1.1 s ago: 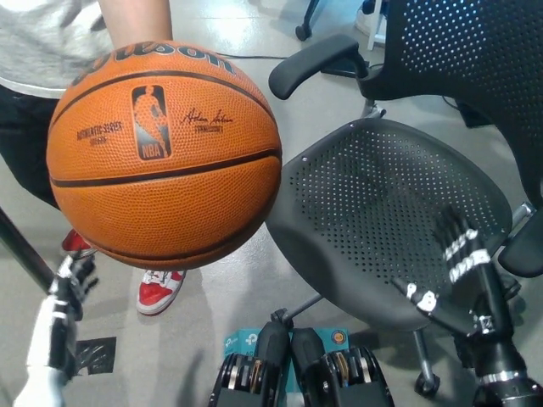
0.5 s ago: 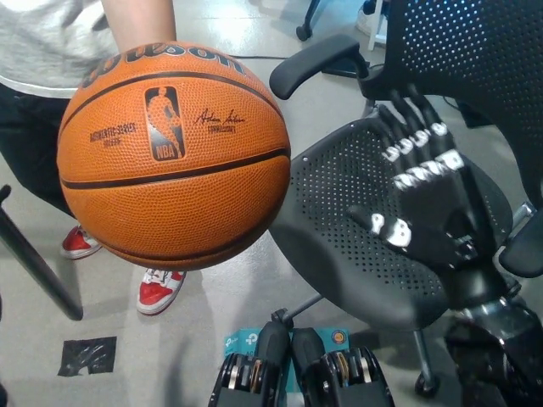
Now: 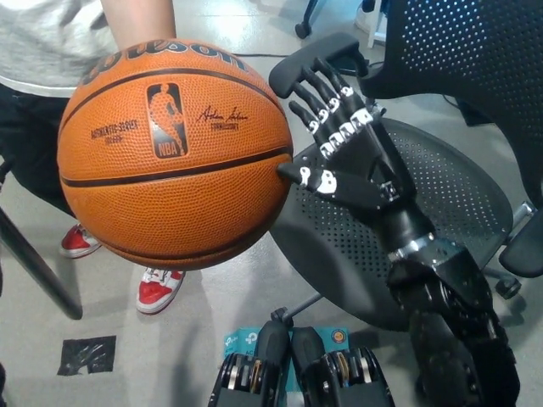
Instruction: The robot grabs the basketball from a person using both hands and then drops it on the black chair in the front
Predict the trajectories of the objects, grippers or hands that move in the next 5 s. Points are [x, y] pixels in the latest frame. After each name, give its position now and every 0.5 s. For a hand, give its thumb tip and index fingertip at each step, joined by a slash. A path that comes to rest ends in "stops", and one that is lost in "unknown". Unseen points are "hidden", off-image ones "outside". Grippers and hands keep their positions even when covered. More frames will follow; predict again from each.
orange basketball: [175, 154] [166, 153] [165, 153] [167, 157] [164, 158] [182, 134] [239, 71] [330, 36] [379, 68] [390, 120] [385, 156]
left robot hand: outside [0, 157]/[0, 110] [5, 166]/[14, 99] [20, 161]/[37, 99] [46, 140]/[55, 101] [78, 117]/[78, 82] [128, 41]/[117, 27] [232, 0]/[213, 0] [310, 23]/[288, 28] [343, 59]/[320, 73] [347, 85]/[325, 97]
right robot hand: [278, 169]/[318, 59] [270, 143]/[311, 26] [265, 143]/[288, 50] [262, 149]/[264, 92] [246, 153]/[255, 94] [259, 126]/[280, 69] [321, 55]/[351, 22] [417, 7]/[443, 0] [463, 33]/[476, 36] [465, 83]/[469, 89] [455, 101]/[469, 104]
human hand: outside outside outside outside outside outside [146, 173]/[154, 195] [103, 149]/[116, 171] [72, 129]/[90, 150] [72, 123]/[90, 144] [81, 126]/[96, 144]

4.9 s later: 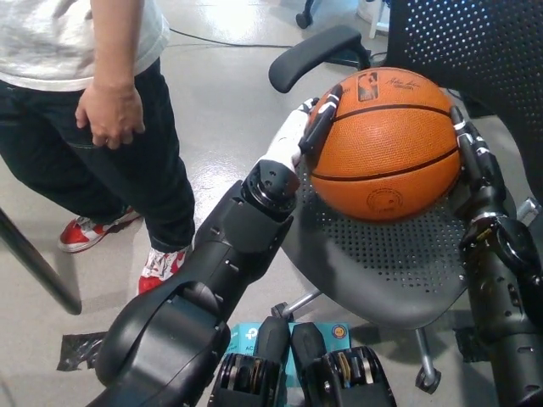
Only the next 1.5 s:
orange basketball: [384, 145] [389, 201] [367, 180] [421, 151]
left robot hand: [339, 86]/[317, 98] [382, 85]/[355, 93] [319, 32]/[297, 37] [296, 39]/[291, 24]
right robot hand: [453, 108]/[460, 114] [461, 76]/[507, 66] outside outside
human hand: [81, 125]/[97, 144] [81, 128]/[95, 146] [79, 130]/[94, 147] [83, 138]/[91, 148]

